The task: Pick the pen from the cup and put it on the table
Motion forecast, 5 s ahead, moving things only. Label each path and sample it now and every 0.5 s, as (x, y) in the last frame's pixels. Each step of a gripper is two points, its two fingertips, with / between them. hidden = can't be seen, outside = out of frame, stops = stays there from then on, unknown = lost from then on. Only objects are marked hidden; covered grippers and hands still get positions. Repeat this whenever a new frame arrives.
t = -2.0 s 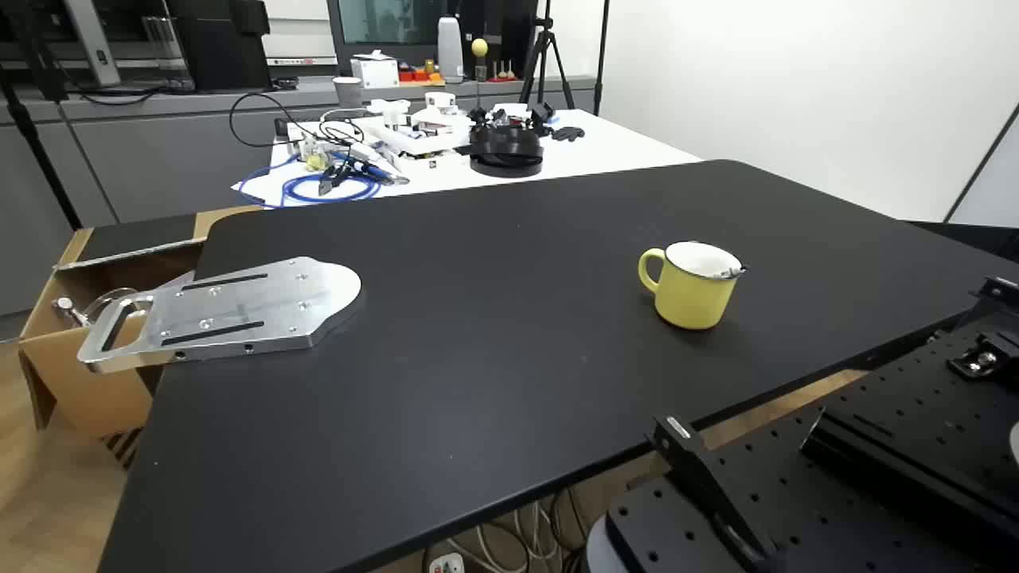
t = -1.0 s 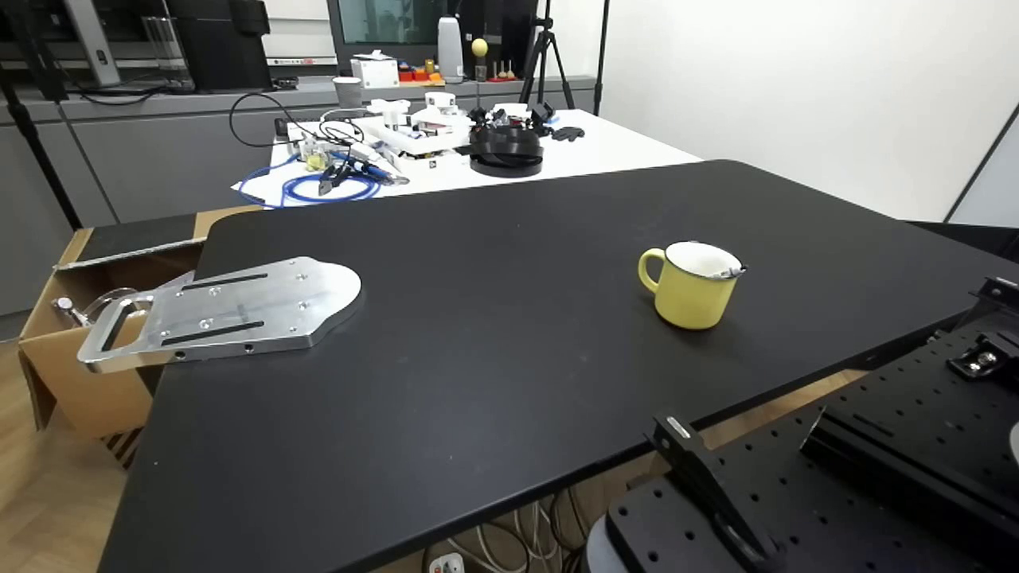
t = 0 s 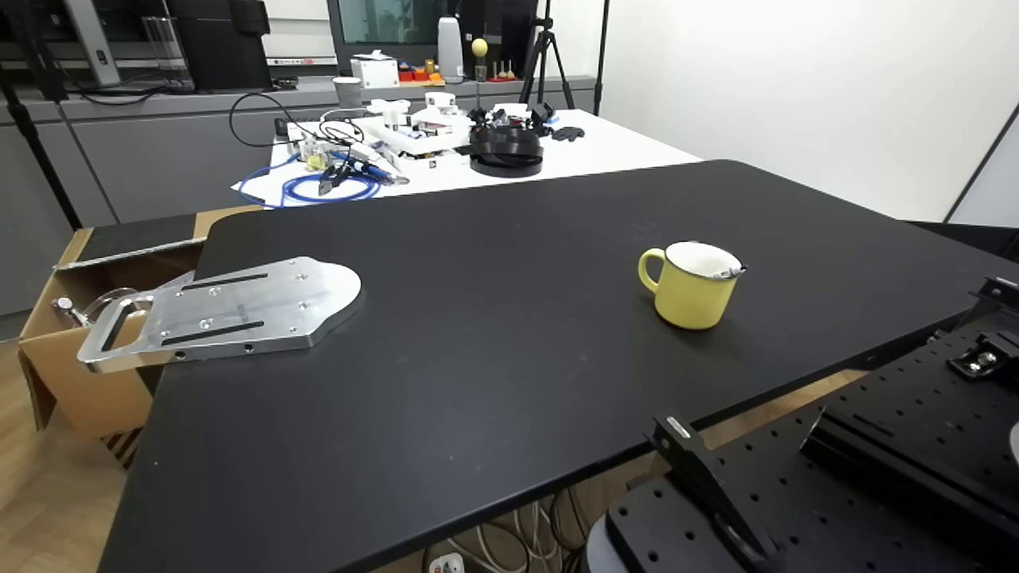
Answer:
gripper: outside outside outside (793, 87)/(738, 86) (776, 150)/(716, 151) (778, 193)/(710, 193) (792, 232)/(722, 232) (777, 251)/(706, 241) (775, 258)/(703, 245) (777, 266)/(706, 253) (775, 277)/(708, 266)

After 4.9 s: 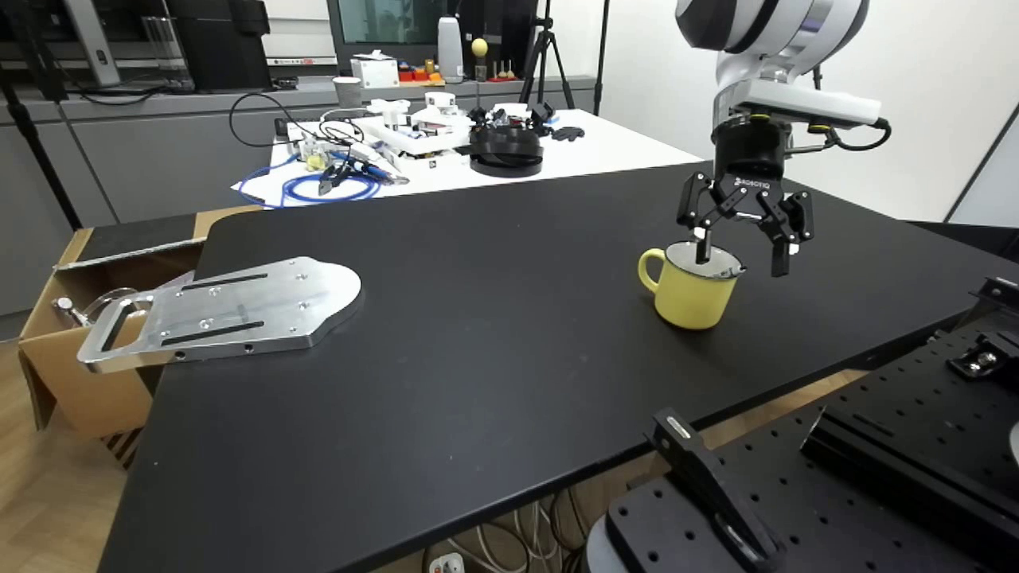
black and white pen: (712, 285) (706, 287) (702, 286) (700, 281) (699, 247) (697, 207) (706, 178) (718, 168) (723, 182) (719, 220) (710, 239)
gripper: (776, 275)/(706, 263) (754, 285)/(718, 278) (734, 283)/(724, 281) (730, 278)/(720, 276) (723, 247)/(713, 244) (721, 197)/(711, 194) (731, 171)/(721, 169) (748, 164)/(739, 163) (738, 193)/(730, 192) (732, 232)/(724, 232) (742, 240)/(713, 241)

